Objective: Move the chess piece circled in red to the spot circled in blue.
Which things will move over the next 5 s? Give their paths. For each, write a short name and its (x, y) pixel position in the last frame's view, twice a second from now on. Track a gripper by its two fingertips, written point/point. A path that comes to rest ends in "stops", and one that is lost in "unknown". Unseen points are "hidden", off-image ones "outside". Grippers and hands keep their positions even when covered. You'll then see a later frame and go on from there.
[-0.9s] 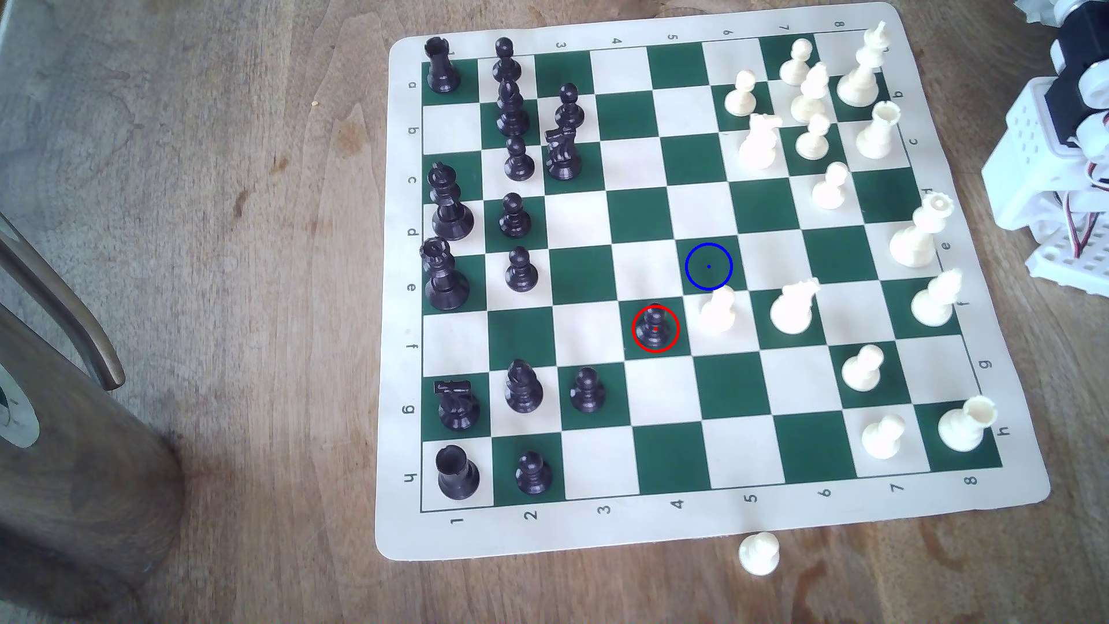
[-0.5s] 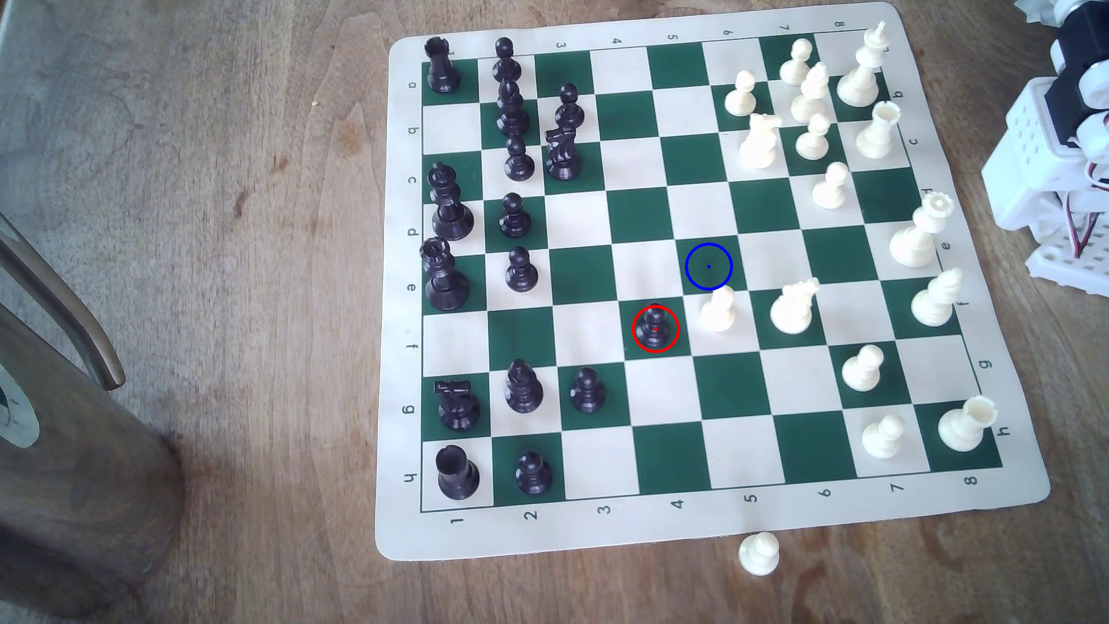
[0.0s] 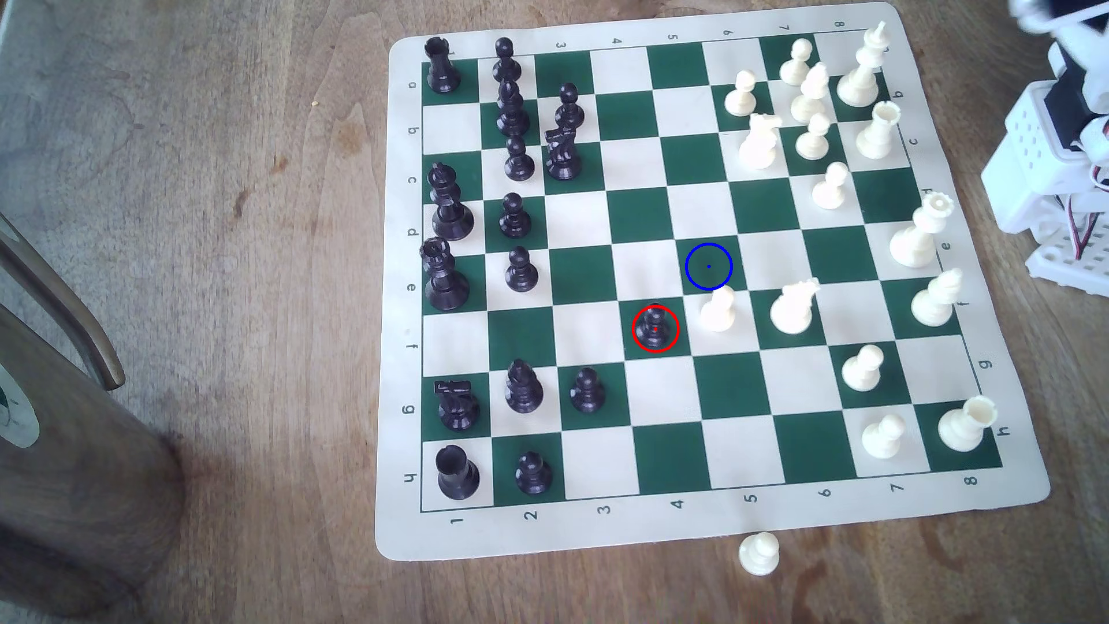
black pawn: (653, 326) (653, 326) (653, 326) (653, 326) (653, 326) (655, 328) (662, 224) (714, 251) (714, 255) stops
gripper: outside (736, 129)/(730, 112) (661, 270)/(657, 244) (644, 308)/(643, 280) (648, 342)/(647, 318) (651, 341)/(651, 332) (659, 236)/(658, 227) (705, 261)/(705, 252) (714, 274)/(712, 256) (674, 202)/(673, 172) (720, 173)/(720, 173)

